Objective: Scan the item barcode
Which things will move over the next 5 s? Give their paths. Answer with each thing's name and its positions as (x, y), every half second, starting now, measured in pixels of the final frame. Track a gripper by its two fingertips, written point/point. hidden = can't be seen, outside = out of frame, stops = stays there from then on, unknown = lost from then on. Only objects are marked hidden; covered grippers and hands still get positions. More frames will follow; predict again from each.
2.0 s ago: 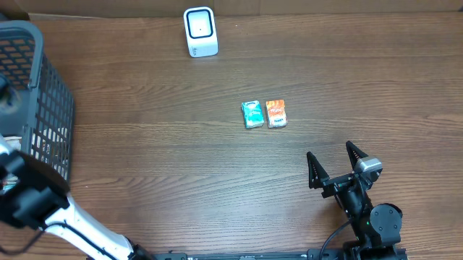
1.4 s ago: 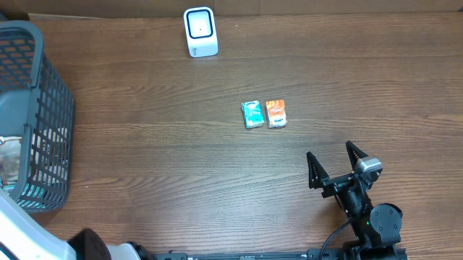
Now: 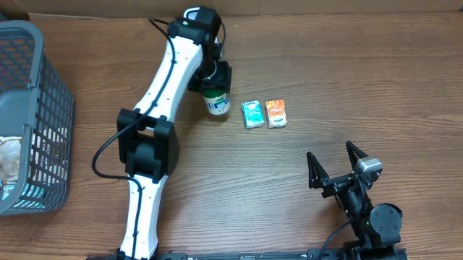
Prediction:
green-lidded jar: (216, 100) (223, 105) (229, 110) (230, 113) (231, 116) stops
robot's left gripper: (208, 91)/(228, 90) (214, 94)/(235, 96) (219, 101)/(240, 102) (220, 106)/(244, 107) (216, 104)/(249, 105) (198, 57)/(240, 57) (137, 59)/(179, 54) (0, 87)/(37, 56) outside outside/(3, 129) (9, 173)/(28, 138)

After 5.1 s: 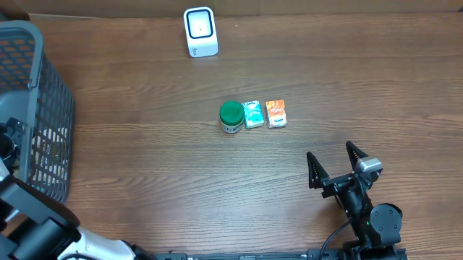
cream and brown snack pouch: (16, 156) (16, 156) (16, 156) (16, 156) (16, 152) (16, 147) (16, 147) (16, 147) (16, 148) (15, 145) (11, 117)
robot's left gripper: (11, 172)/(30, 139) (27, 178)/(46, 147) (29, 172)/(42, 151) (33, 171)/(42, 157) (3, 144)/(11, 132) outside outside/(15, 135) (14, 183)/(29, 148) (26, 167)/(37, 142) (35, 155)/(37, 150) outside

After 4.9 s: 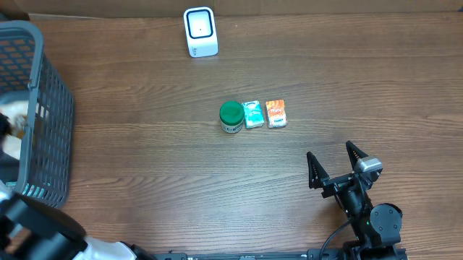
cream and brown snack pouch: (13, 130) (1, 65) (101, 76) (173, 106) (186, 121) (190, 127) (195, 134) stops
robot's left gripper: outside/(1, 122) outside (122, 87)/(128, 85) (171, 113)/(176, 113) (186, 128)/(192, 128) (185, 132)/(211, 130) (170, 134)/(203, 130) (152, 109)/(190, 104) (20, 119)/(63, 88) outside outside/(21, 152)

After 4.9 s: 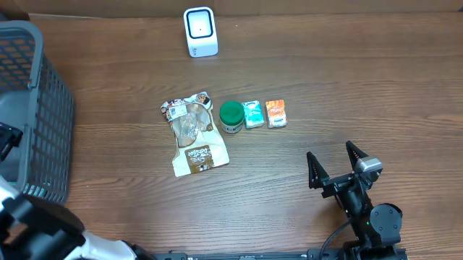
teal wipes packet: (20, 190) hidden hidden hidden hidden hidden (78, 87) (127, 129) (149, 145) (162, 149) (160, 148)
robot's left gripper: outside/(17, 149) (8, 198)/(28, 169) (19, 199)/(39, 171) (27, 200)/(40, 184) (35, 194)/(36, 193) outside (62, 82)/(64, 81) (131, 121)/(133, 120) (151, 142)/(152, 141) (153, 142)/(173, 140) (144, 128)/(171, 125)

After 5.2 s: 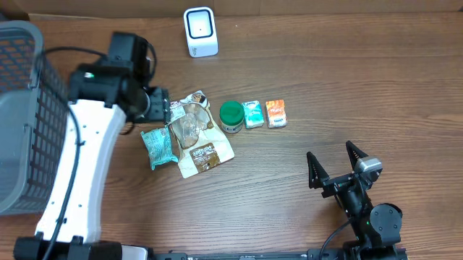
robot's left gripper: (131, 113)/(161, 109) (66, 112)/(101, 98) (45, 119)/(85, 96) (49, 117)/(88, 96) stops
robot's right gripper: (311, 154)/(346, 143) (311, 154)/(346, 143) (311, 154)/(346, 143) (311, 154)/(346, 143) (311, 154)/(346, 143) (311, 154)/(346, 143) (311, 154)/(346, 143) (308, 156)/(342, 144) (308, 158)/(343, 144) (315, 151)/(352, 139) (296, 112)/(329, 105)

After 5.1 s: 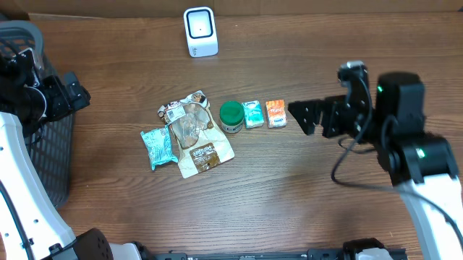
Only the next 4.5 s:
orange tissue pack: (276, 113) (276, 113) (276, 113) (276, 113) (276, 113) (276, 113) hidden hidden (284, 101) (284, 100)
robot's right gripper: (290, 106)/(320, 99) (281, 100)/(285, 101) (270, 105)/(270, 105) (269, 114)/(269, 114) (266, 112)/(266, 112) (265, 115)/(265, 115) (266, 121)/(266, 121) (274, 128)/(274, 128) (296, 97)/(296, 97) (293, 86)/(295, 87)

